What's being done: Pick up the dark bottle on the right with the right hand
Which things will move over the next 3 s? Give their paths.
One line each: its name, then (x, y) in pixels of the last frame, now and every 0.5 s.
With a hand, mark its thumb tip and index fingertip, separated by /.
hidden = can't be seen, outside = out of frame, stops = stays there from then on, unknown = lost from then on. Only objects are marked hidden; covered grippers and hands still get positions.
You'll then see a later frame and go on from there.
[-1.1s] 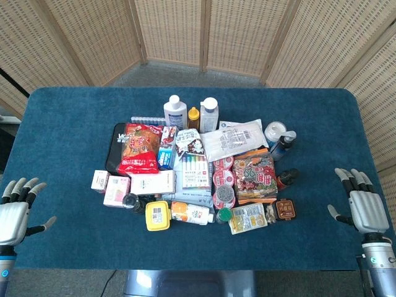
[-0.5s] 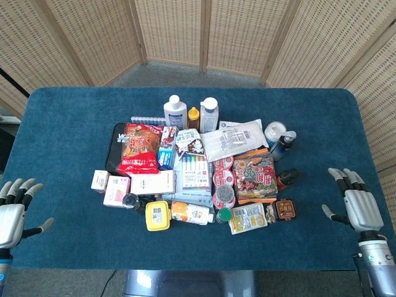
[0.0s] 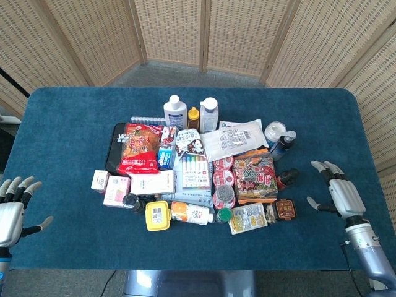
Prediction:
dark bottle with red label: (286, 179) (286, 179) (286, 178) (286, 177) (289, 175) (293, 170) (299, 157)
left robot hand: (52, 217)/(41, 183) (50, 217)/(39, 183) (47, 217)/(35, 183) (45, 219)/(32, 184) (44, 219)/(32, 185) (46, 217)/(34, 184) (47, 217)/(36, 184)
right robot hand: (308, 197)/(312, 162) (293, 196)/(293, 161) (283, 193)/(283, 160) (280, 189)/(279, 163) (281, 184)/(281, 169) (286, 179)/(286, 163) (290, 165)/(290, 147)

